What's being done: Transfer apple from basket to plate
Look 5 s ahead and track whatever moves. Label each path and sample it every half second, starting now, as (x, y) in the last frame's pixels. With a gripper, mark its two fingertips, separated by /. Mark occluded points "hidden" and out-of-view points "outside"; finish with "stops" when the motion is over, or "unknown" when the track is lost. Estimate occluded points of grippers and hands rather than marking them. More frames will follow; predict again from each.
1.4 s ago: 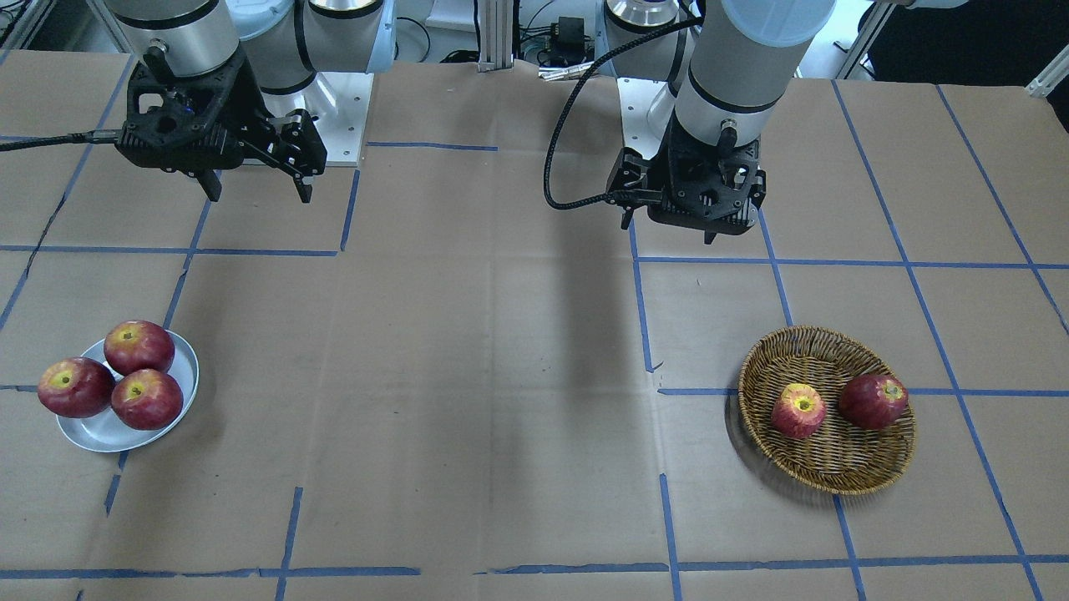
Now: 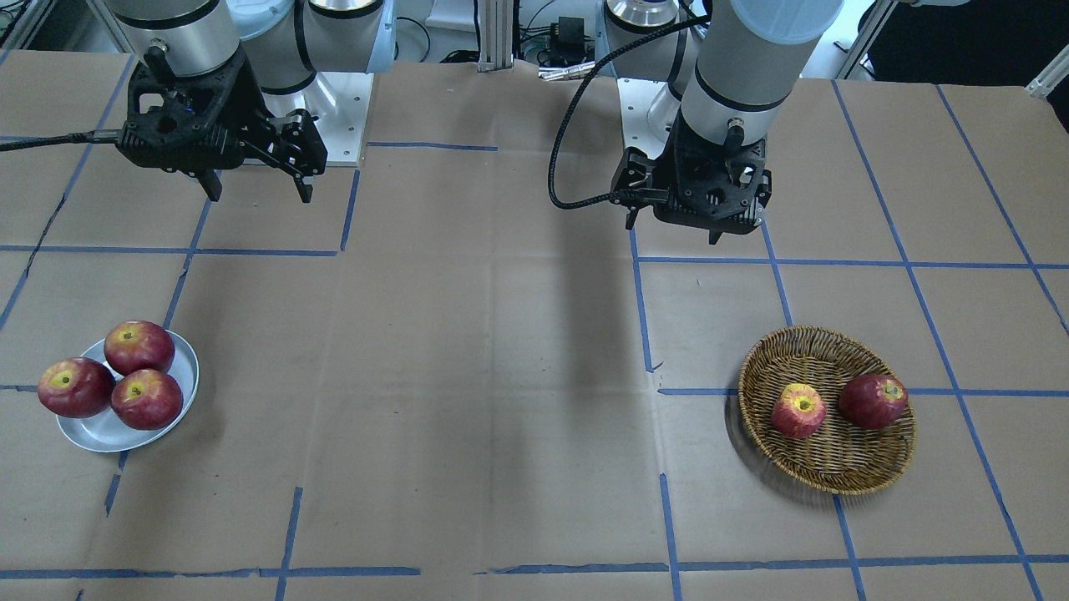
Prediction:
red-yellow apple: (798, 411) (798, 411) (798, 411) (798, 411) (798, 411) (798, 411) (798, 411) (798, 411) (752, 397) (668, 373) (561, 369)
robot's left gripper: (707, 238)/(632, 224) (708, 237)/(632, 223) (720, 239)/(644, 226) (736, 256)/(663, 242) (819, 337)/(750, 319) (848, 408)/(785, 389) (837, 419)/(777, 400) (820, 416)/(768, 401) (810, 410)/(775, 402) (724, 373)/(686, 369) (565, 356)/(527, 356)

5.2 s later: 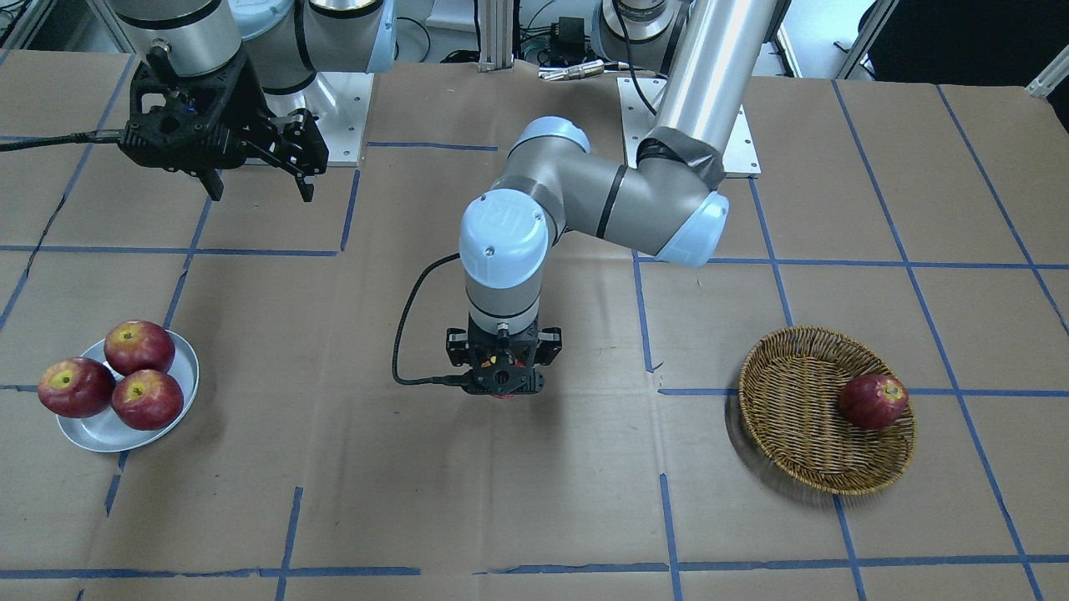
red-yellow apple: (503, 372) (495, 380) (487, 388) (483, 392) (483, 392) (483, 392) (483, 392) (483, 392) (483, 392) (483, 392) (450, 384)
robot's left gripper: (524, 369)/(487, 369) (504, 385)/(468, 384) (511, 386)/(458, 386) (521, 366)/(457, 364) (626, 278)/(551, 271) (714, 197)/(636, 188) (729, 170)/(649, 161) (728, 168)/(650, 159) (725, 171)/(649, 163) (727, 176)/(652, 169) (730, 191)/(653, 184)
robot's right gripper: (306, 196)/(224, 195) (306, 196)/(224, 195) (306, 197)/(224, 195) (307, 197)/(224, 196) (307, 199)/(224, 197) (341, 222)/(259, 220) (443, 282)/(368, 280) (494, 354)/(428, 351) (506, 385)/(444, 384) (508, 393)/(448, 391) (501, 398)/(457, 397)

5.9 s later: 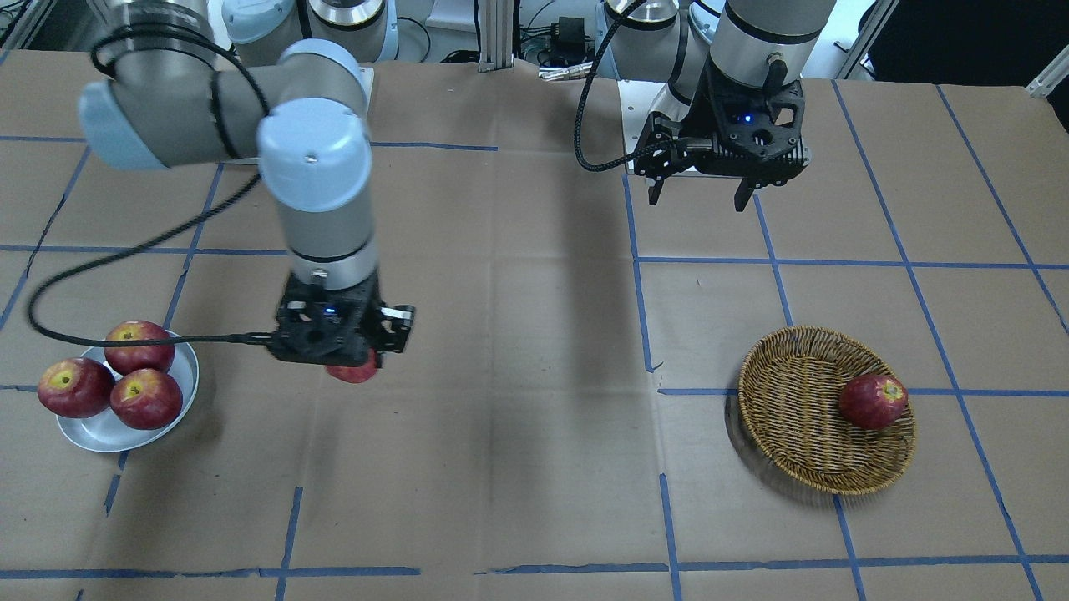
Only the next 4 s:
red-yellow apple: (351, 357) (236, 348) (122, 340) (72, 341) (82, 350) (91, 360) stops
robot's right gripper: (382, 361)/(338, 357) (194, 323)/(146, 321) (110, 317)/(64, 318) (102, 358)/(58, 361) (113, 368)/(70, 373) (121, 365)/(65, 371) (111, 349)/(34, 356) (135, 262)/(49, 272) (245, 201)/(158, 209)

